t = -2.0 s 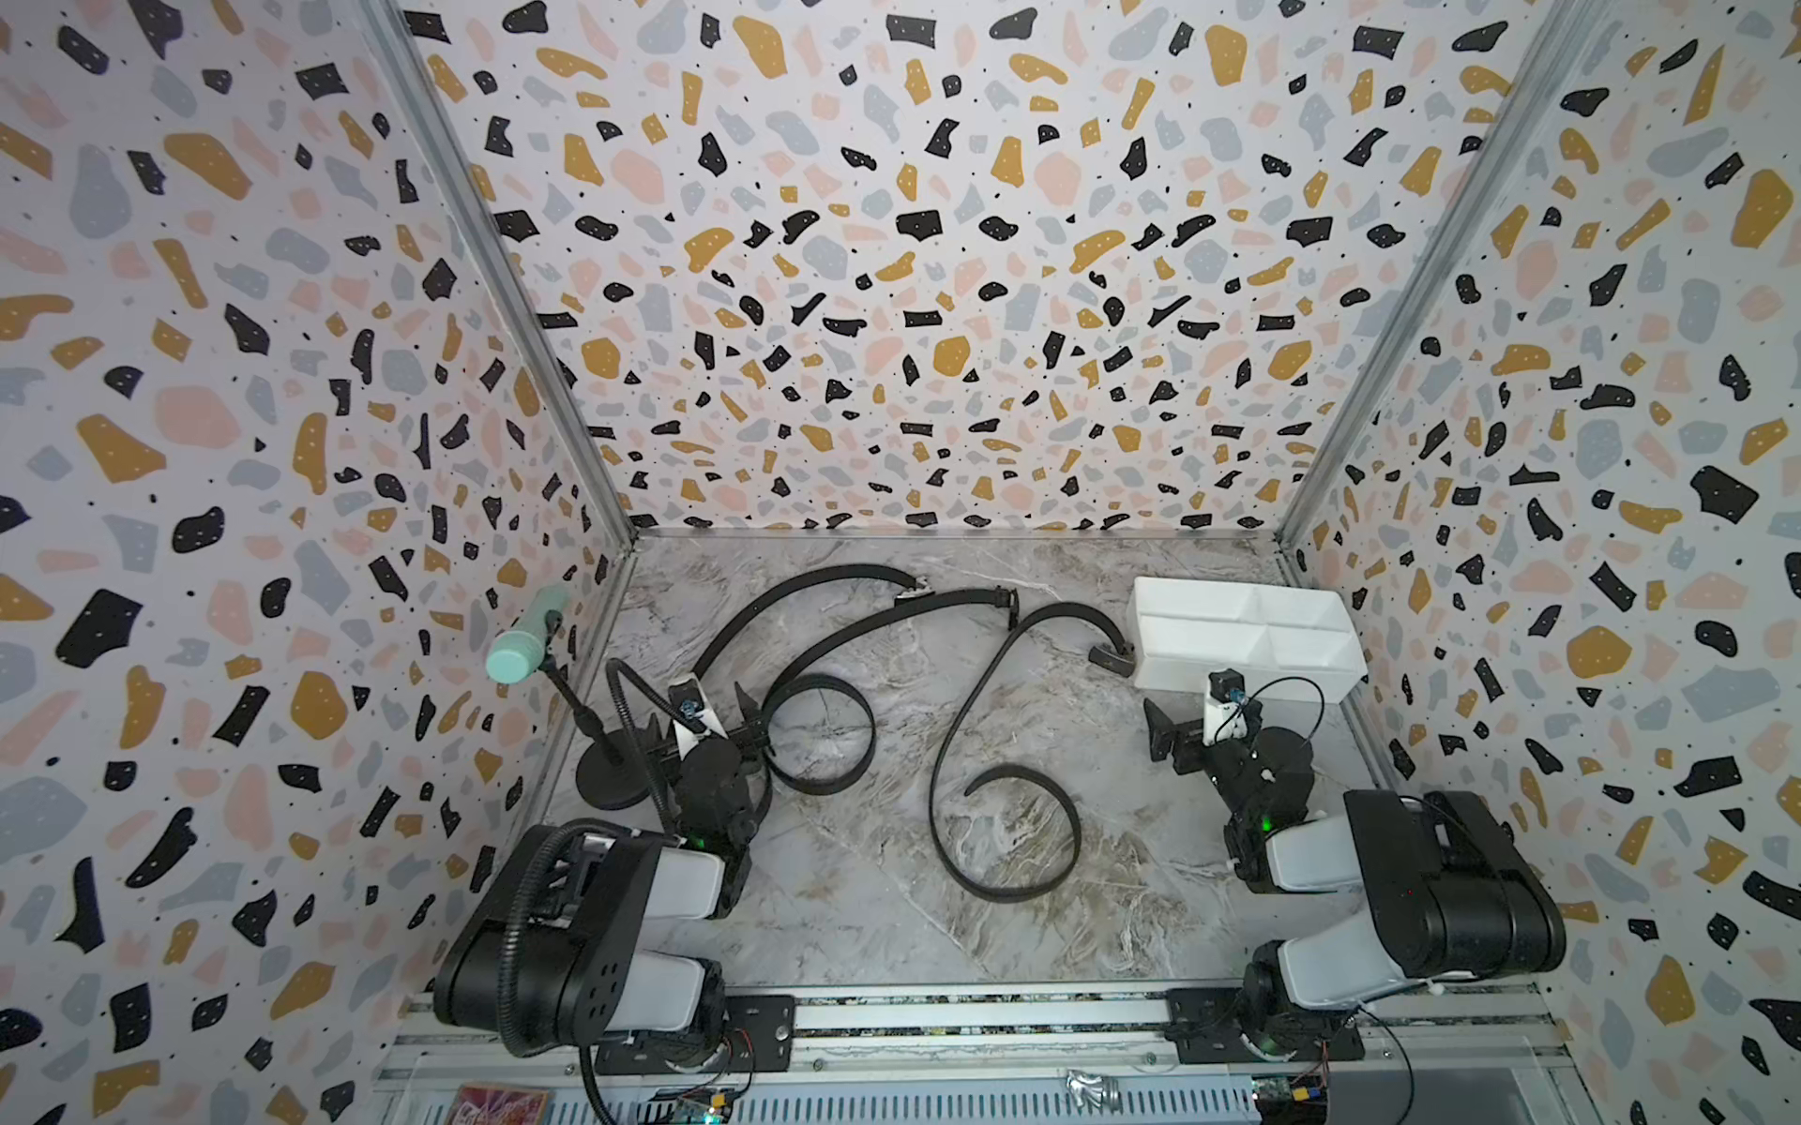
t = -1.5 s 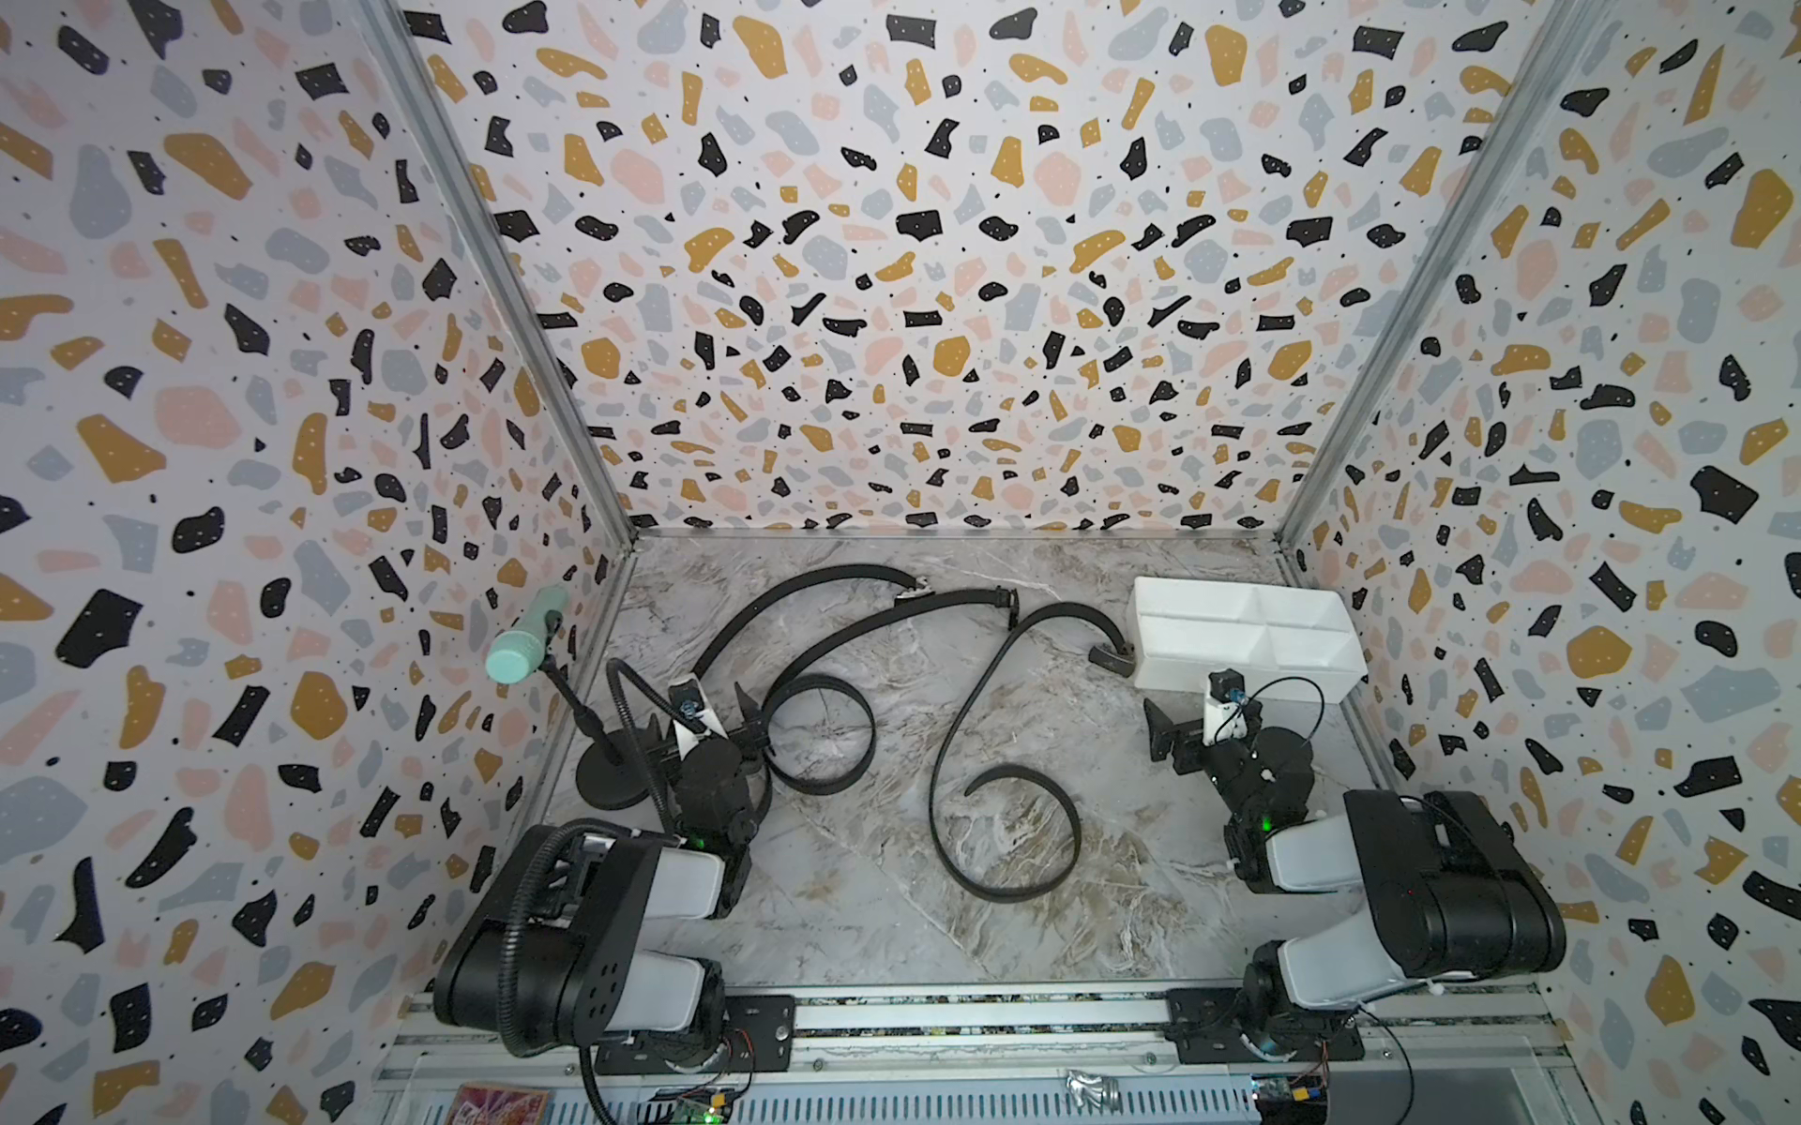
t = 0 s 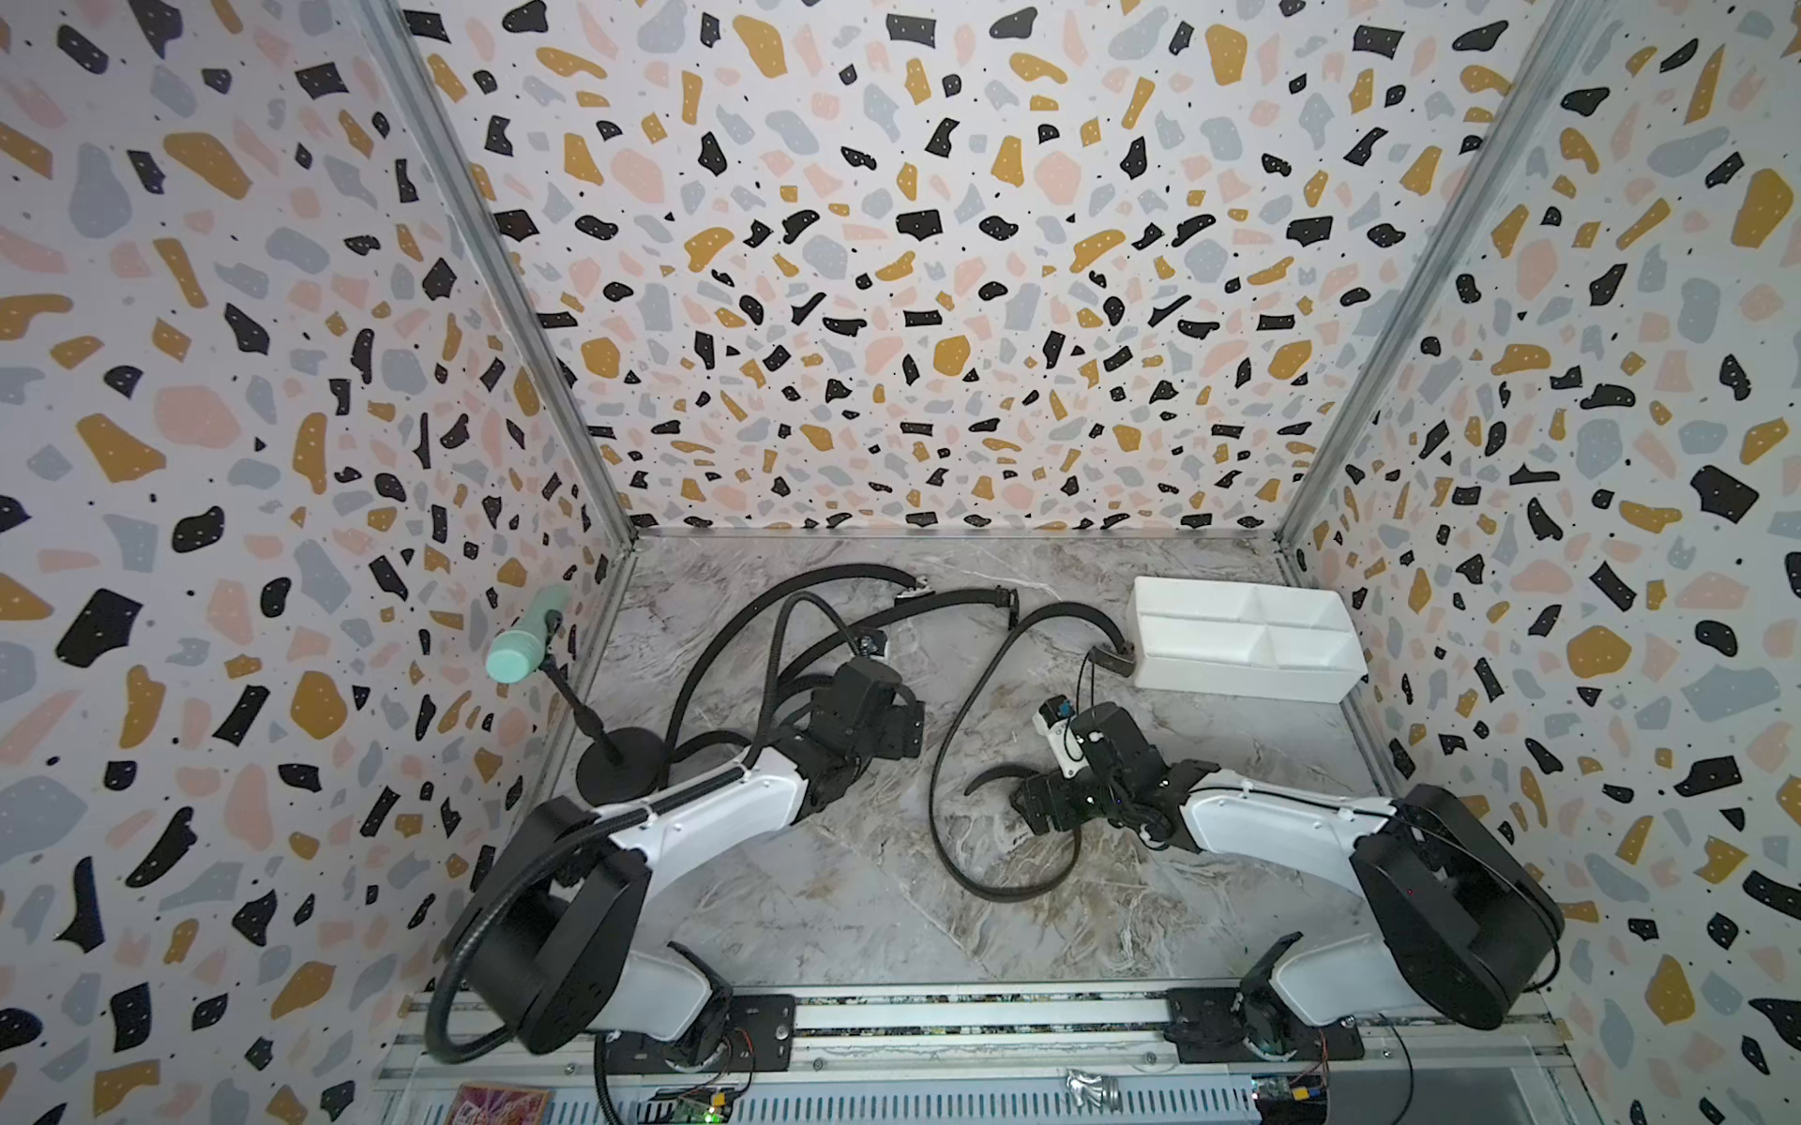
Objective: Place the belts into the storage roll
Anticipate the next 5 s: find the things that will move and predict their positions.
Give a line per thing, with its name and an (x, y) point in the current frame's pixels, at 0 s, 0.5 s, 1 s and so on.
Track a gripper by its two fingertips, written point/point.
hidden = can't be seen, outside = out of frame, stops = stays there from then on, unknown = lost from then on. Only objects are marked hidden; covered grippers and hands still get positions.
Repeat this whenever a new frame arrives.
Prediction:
black belt with buckle: (1019, 754) (1019, 759) (1010, 762) (995, 772) (982, 777) (983, 768) stops
left gripper: (915, 706)/(915, 757) (960, 731)/(957, 773) (946, 737)/(937, 768) (927, 763)/(917, 793) (914, 782)/(901, 810) (939, 775)/(922, 805) (976, 784)/(955, 818) (989, 793)/(961, 827) (988, 766)/(964, 797) (997, 714)/(974, 745) (992, 703)/(972, 734)
right gripper: (1010, 793)/(1036, 832) (1016, 813)/(1038, 847) (1030, 821)/(1053, 855) (1002, 801)/(1026, 835) (981, 780)/(1006, 815) (1009, 714)/(1030, 749) (1044, 629)/(1060, 661) (1045, 637)/(1060, 668) (1048, 698)/(1066, 728) (1052, 784)/(1071, 810) (1055, 781)/(1072, 809)

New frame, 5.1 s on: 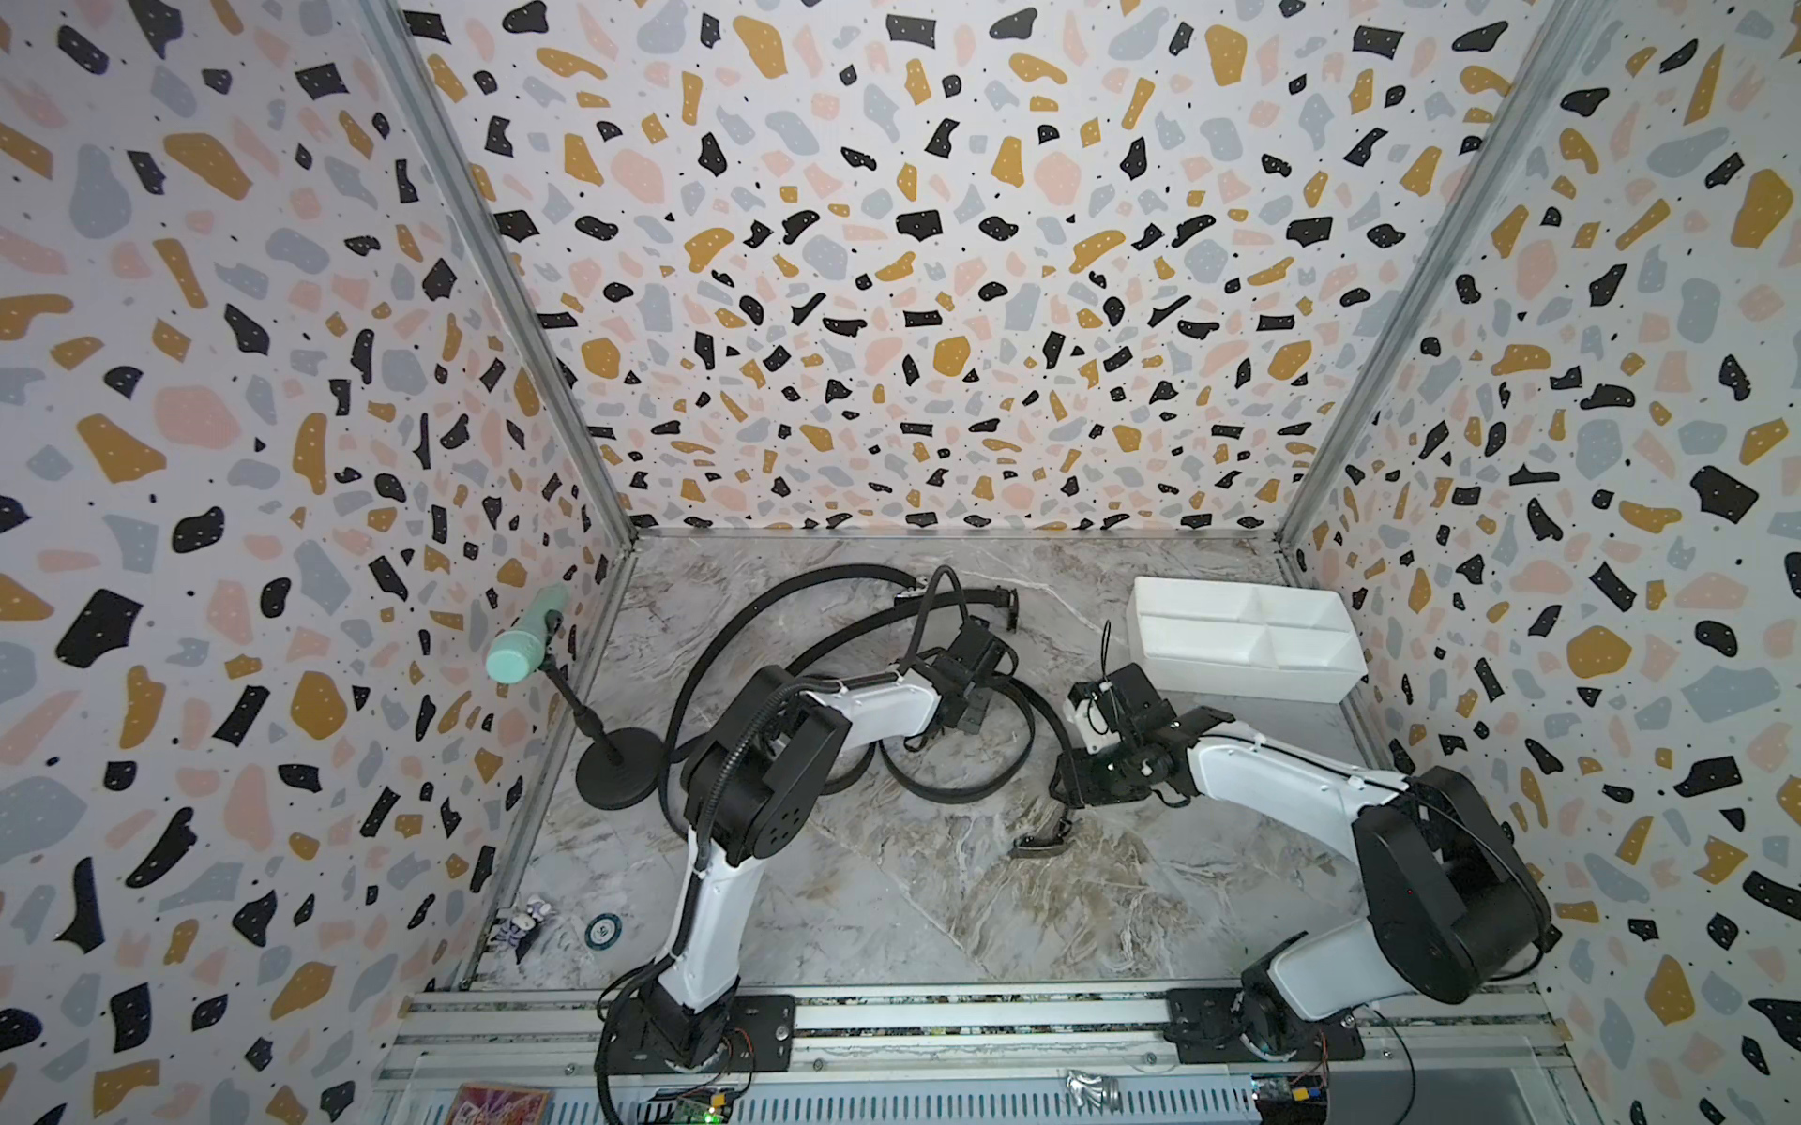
black belt with buckle: (985, 762) (988, 759) (991, 757) (1020, 768) (1024, 779) (1004, 766) (995, 756) (992, 751) (1004, 755) (1019, 762) (1026, 761)
left gripper: (991, 703)/(971, 734) (1010, 728)/(991, 762) (1024, 757)/(999, 799) (1062, 717)/(1043, 754) (1068, 701)/(1050, 728) (1053, 715)/(1033, 743) (1034, 745)/(1012, 780) (1037, 782)/(1012, 818) (1028, 784)/(1005, 817) (1014, 778)/(992, 812) (1003, 775)/(981, 809)
right gripper: (1055, 776)/(1072, 804) (1050, 723)/(1064, 754) (1055, 714)/(1069, 748) (1070, 761)/(1083, 792) (1036, 802)/(1052, 830) (1019, 757)/(1038, 783) (1049, 675)/(1059, 709) (1028, 662)/(1045, 695) (1059, 708)/(1076, 736) (1084, 728)/(1101, 757) (1100, 727)/(1116, 758)

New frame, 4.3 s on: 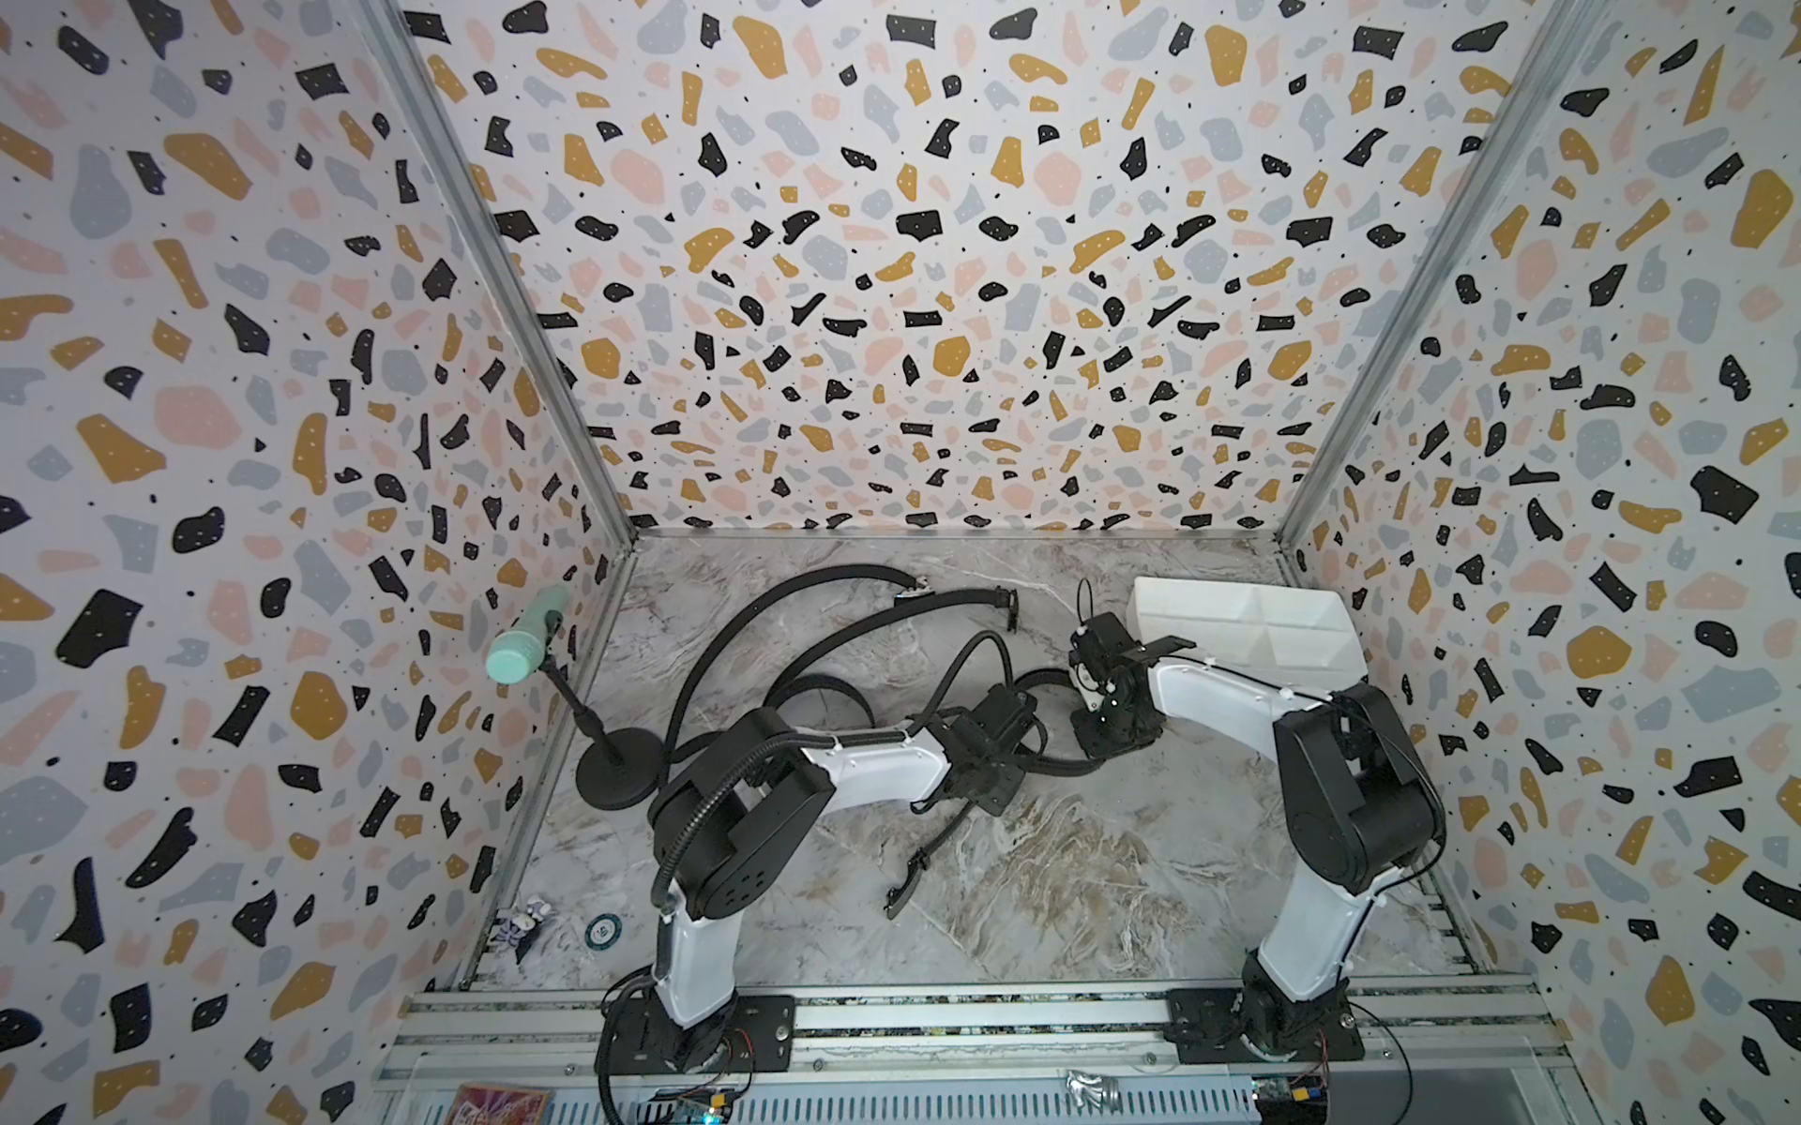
black belt with buckle: (1016, 762) (1023, 761) (1030, 760) (1035, 759) (1031, 759) (1032, 763) (1035, 774) (1030, 790) (1014, 803) (1001, 807) (993, 804)
left gripper: (1019, 779)/(996, 813) (1008, 776)/(985, 810) (997, 773)/(974, 807) (991, 765)/(968, 798) (1005, 740)/(985, 765) (1005, 720)/(985, 744) (1028, 735)/(1006, 758) (1013, 722)/(992, 750) (983, 739)/(963, 775) (970, 757)/(955, 798) (957, 714)/(937, 742)
right gripper: (1078, 728)/(1095, 757) (1094, 727)/(1110, 758) (1110, 726)/(1125, 759) (1120, 731)/(1135, 765) (1107, 759)/(1124, 790) (1079, 792)/(1096, 821) (1078, 823)/(1095, 853) (1075, 836)/(1091, 867) (1052, 840)/(1071, 872) stops

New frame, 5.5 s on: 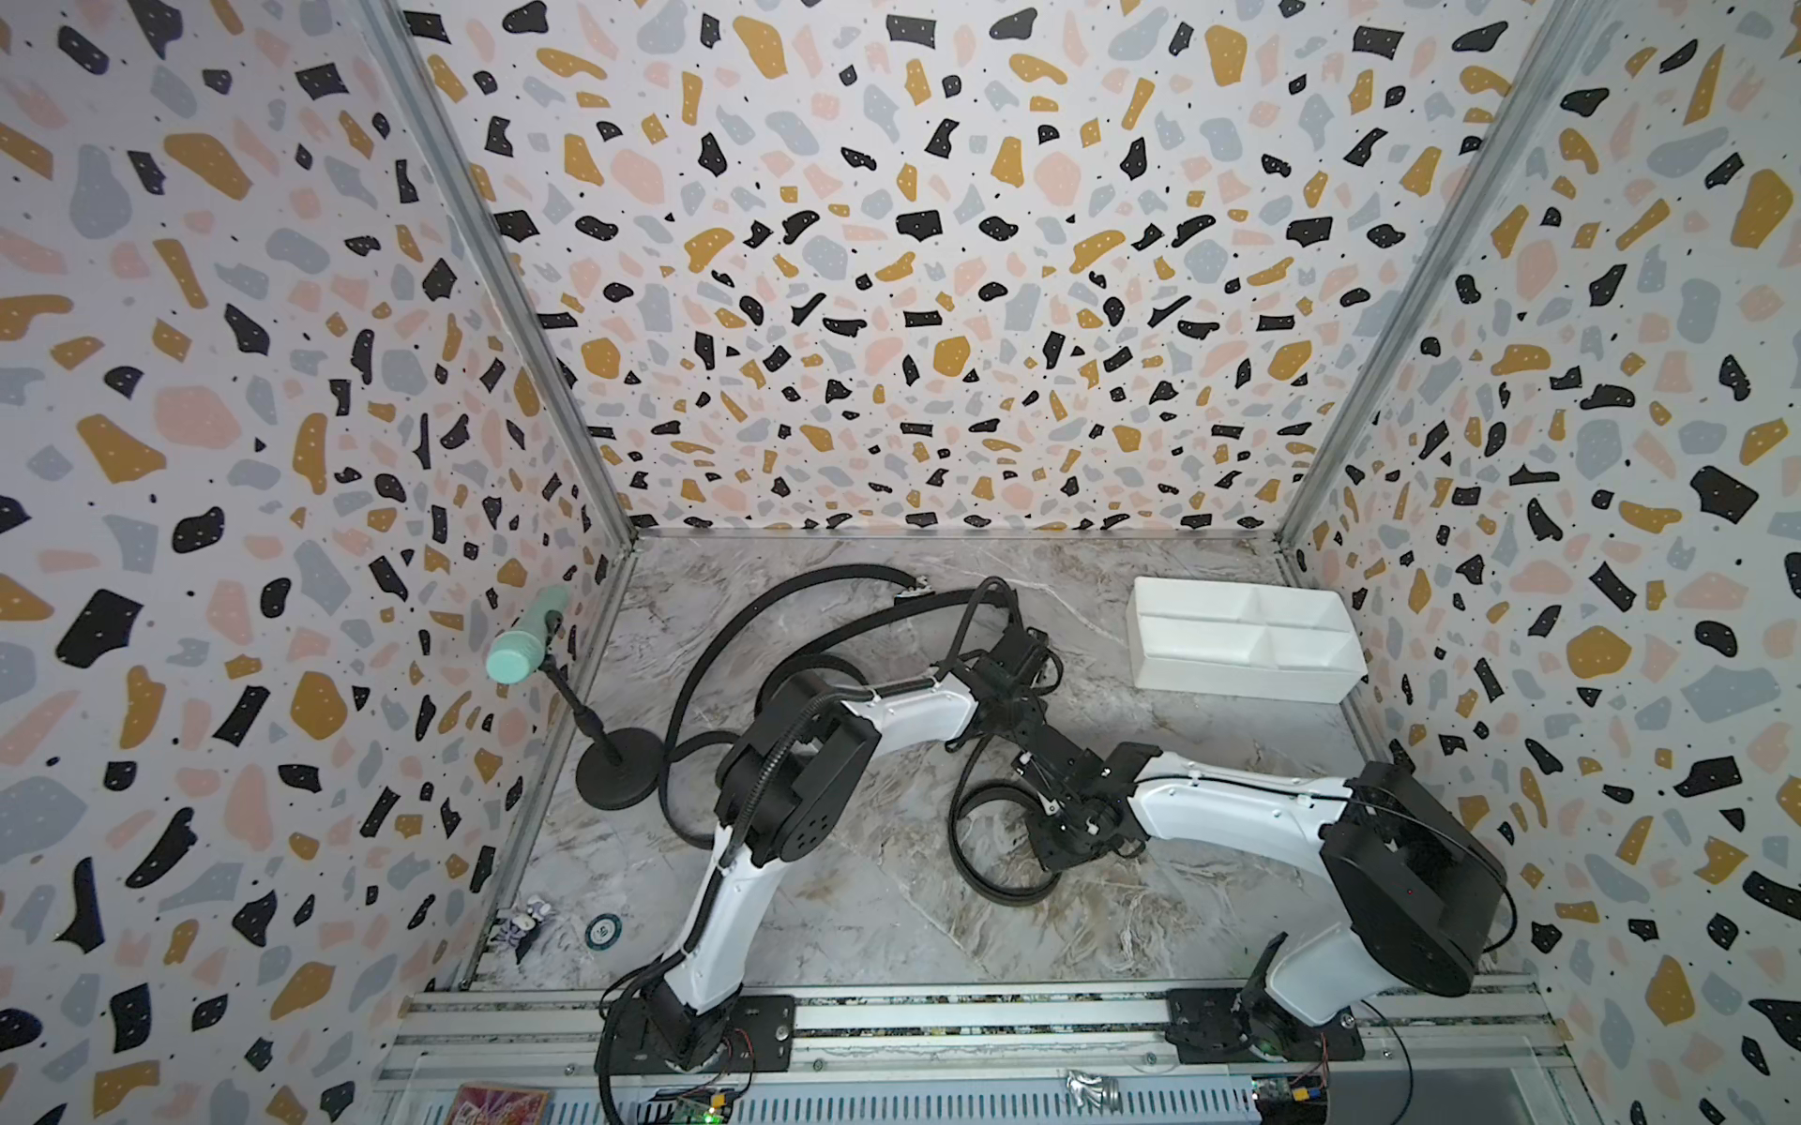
black belt with buckle: (1005, 802) (1002, 804) (1003, 803) (1007, 798) (1010, 793) (1006, 779) (1005, 770) (1020, 770) stops
left gripper: (1036, 720)/(1013, 745) (1016, 700)/(999, 731) (984, 773)/(962, 804) (993, 770)/(972, 801) (1002, 768)/(982, 799) (990, 751)/(973, 780) (990, 746)/(973, 774) (1004, 761)/(983, 791) (1025, 776)/(999, 814) stops
right gripper: (1030, 838)/(1050, 869) (1027, 838)/(1047, 869) (1049, 751)/(1055, 795) (1045, 728)/(1052, 769) (1041, 706)/(1050, 742) (1069, 753)/(1075, 789) (1059, 744)/(1067, 783) (1033, 704)/(1048, 739) (1036, 690)/(1051, 724) (1041, 698)/(1059, 732) (1043, 709)/(1063, 741)

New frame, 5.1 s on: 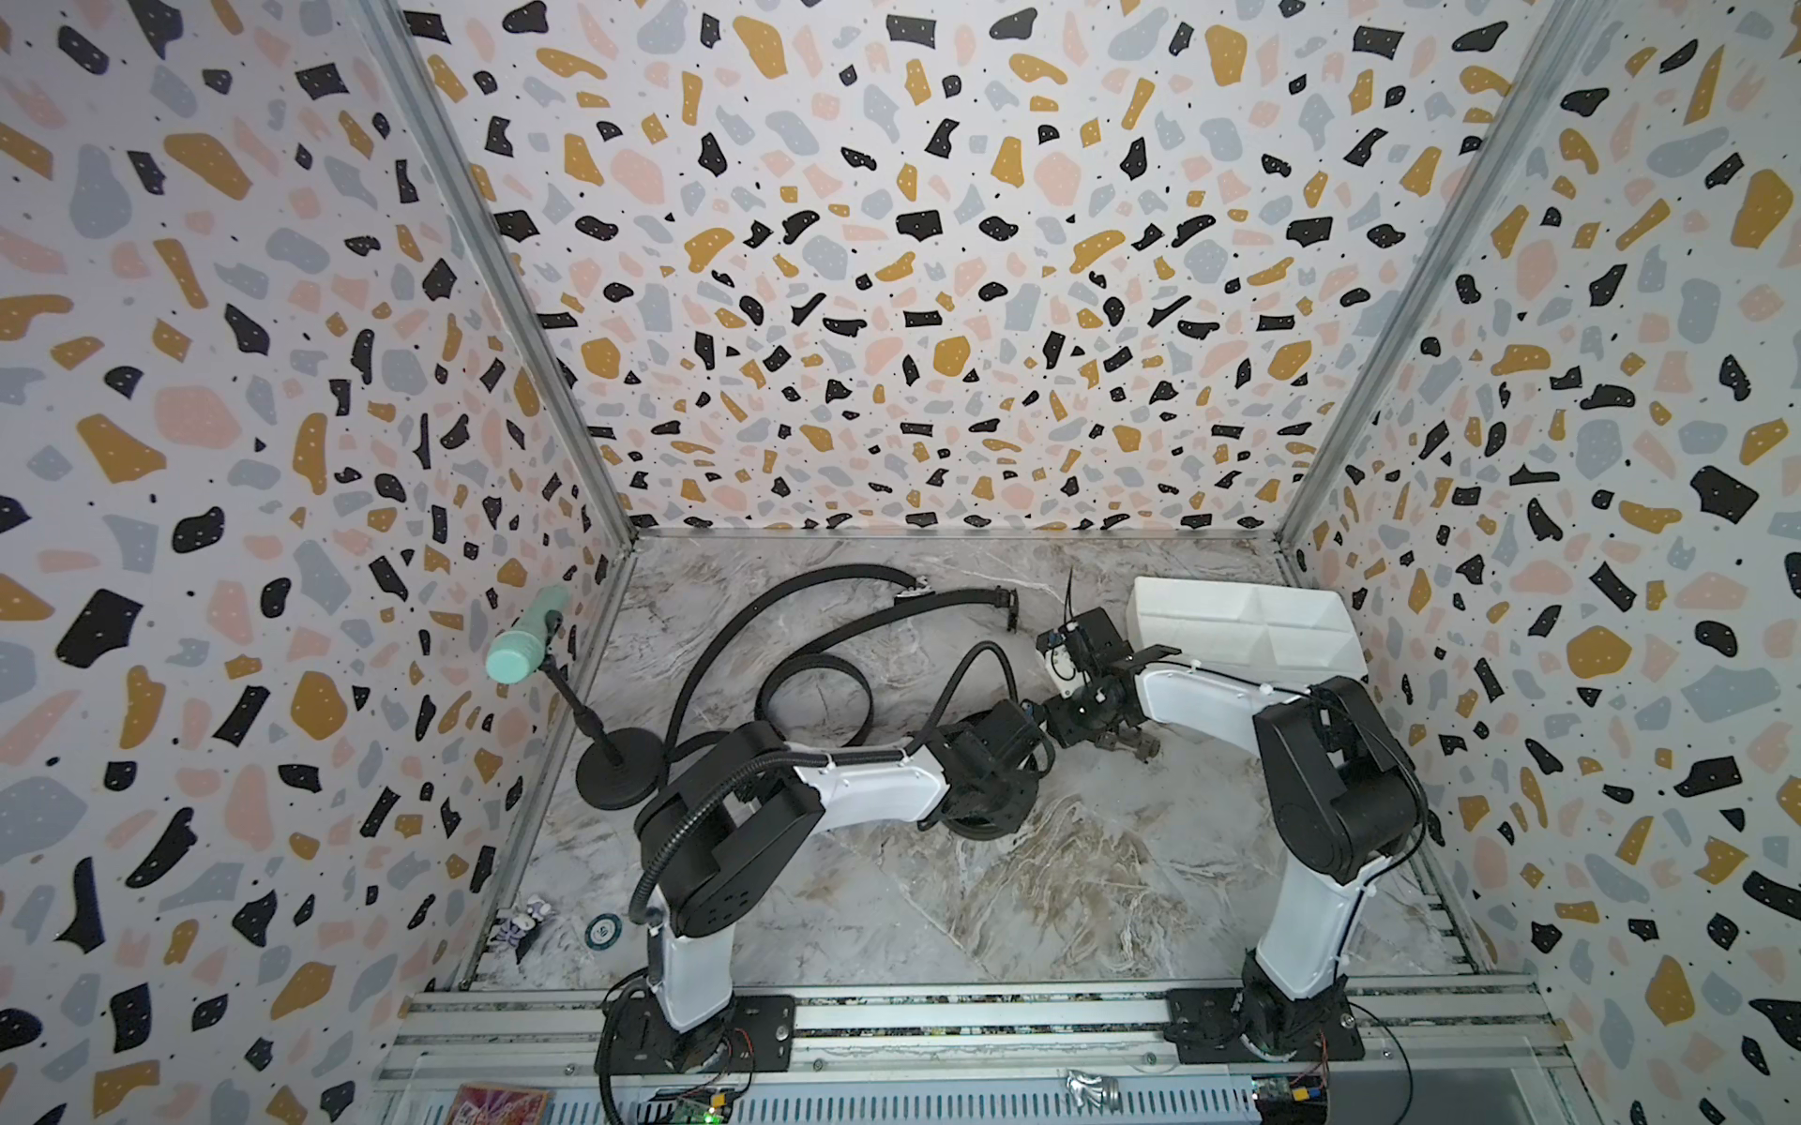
left gripper: (1033, 785)/(1005, 824) (1050, 758)/(1026, 793) (1052, 720)/(1029, 751) (1046, 706)/(1024, 740) stops
right gripper: (1044, 712)/(1064, 742) (1062, 746)/(1081, 777) (1066, 798)/(1083, 828) (997, 807)/(1022, 836) (1058, 723)/(1081, 756) (1062, 696)/(1085, 725) (1052, 685)/(1073, 714) (1041, 674)/(1059, 705) (1031, 666)/(1045, 697) (1037, 676)/(1051, 707) (1044, 678)/(1055, 709)

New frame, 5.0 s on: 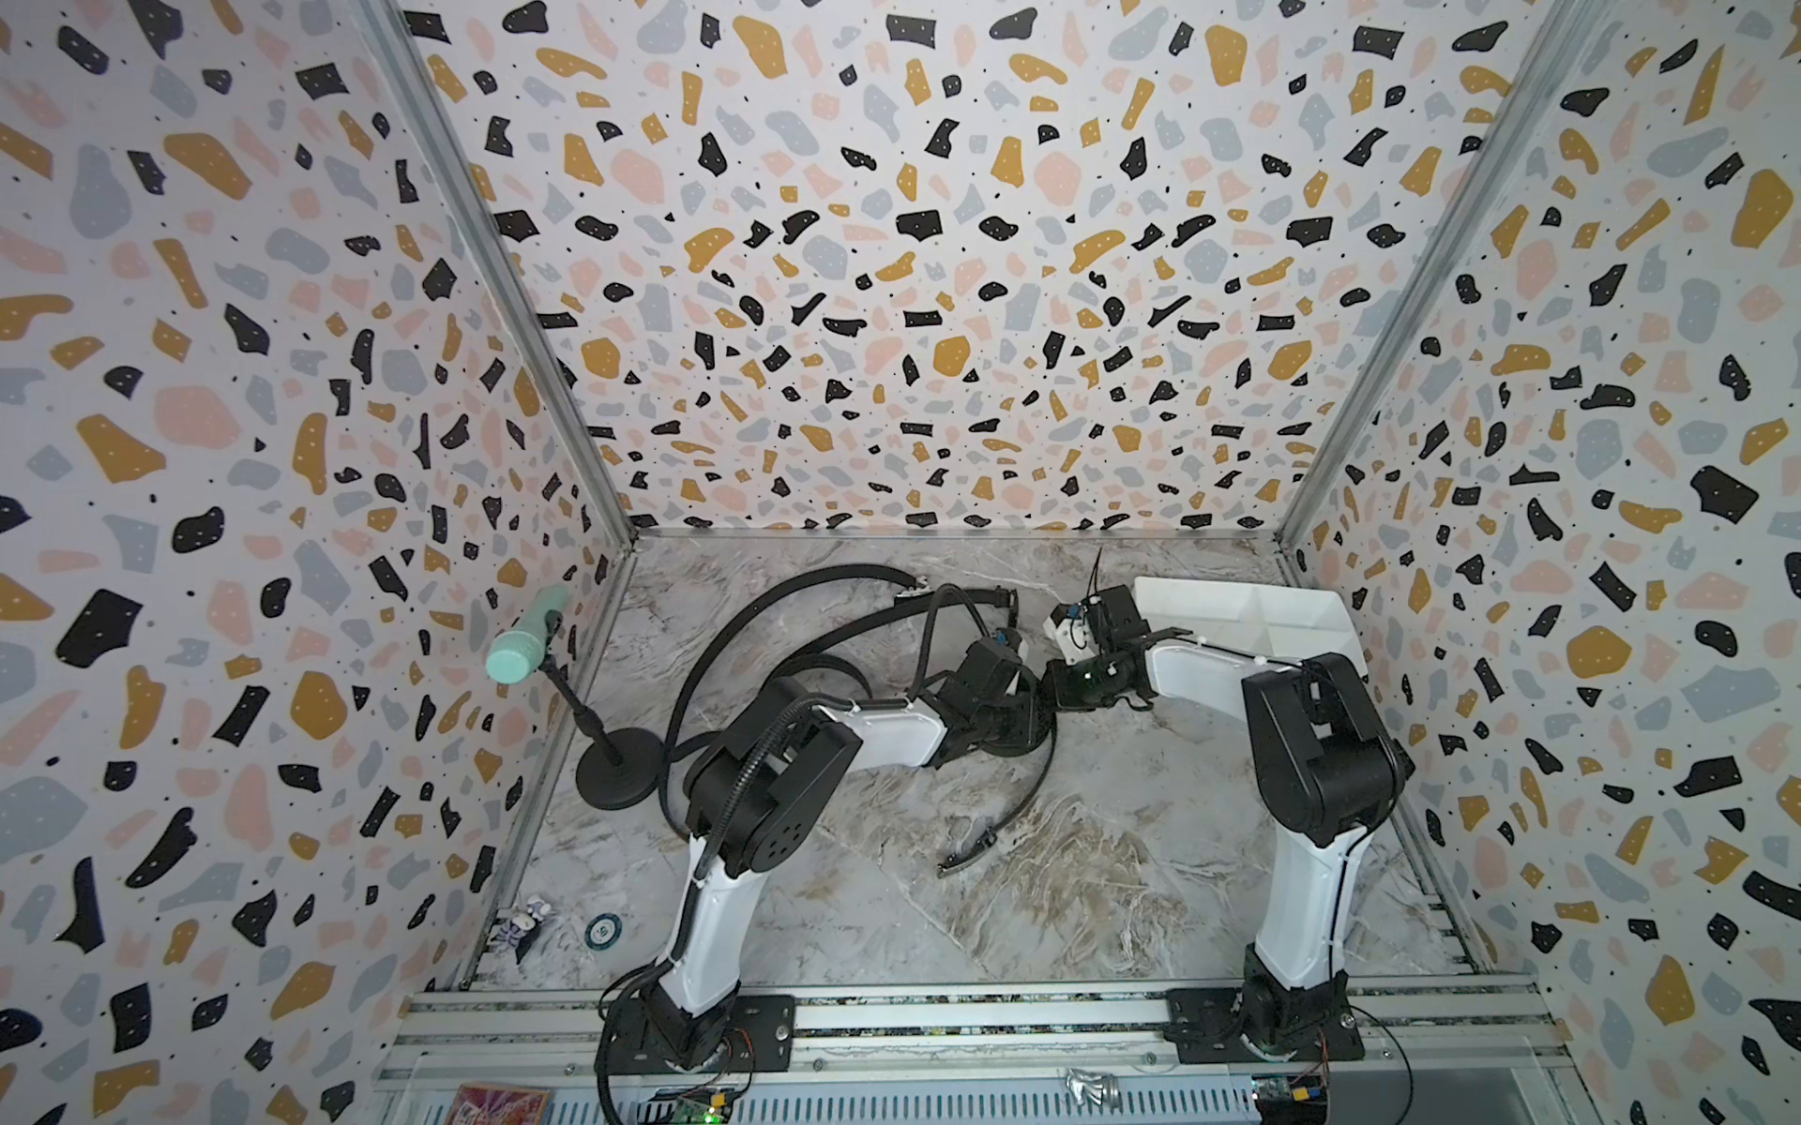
black belt with buckle: (1005, 754) (1006, 753) (1011, 750) (1018, 745) (1041, 730) (1045, 736) (1044, 744) stops
left gripper: (1041, 709)/(1024, 745) (1036, 718)/(1021, 757) (1025, 777)/(1005, 815) (1017, 811)/(995, 844) (1023, 748)/(1003, 777) (1012, 752)/(990, 782) (1014, 753)/(995, 792) (1014, 746)/(1002, 787) (1027, 723)/(1013, 762) (1038, 723)/(1024, 762) (1044, 751)/(1030, 790)
right gripper: (1044, 678)/(1055, 709) (1037, 679)/(1053, 710) (1024, 685)/(1046, 715) (1040, 694)/(1057, 725) (1063, 719)/(1078, 750) (1069, 728)/(1083, 761) stops

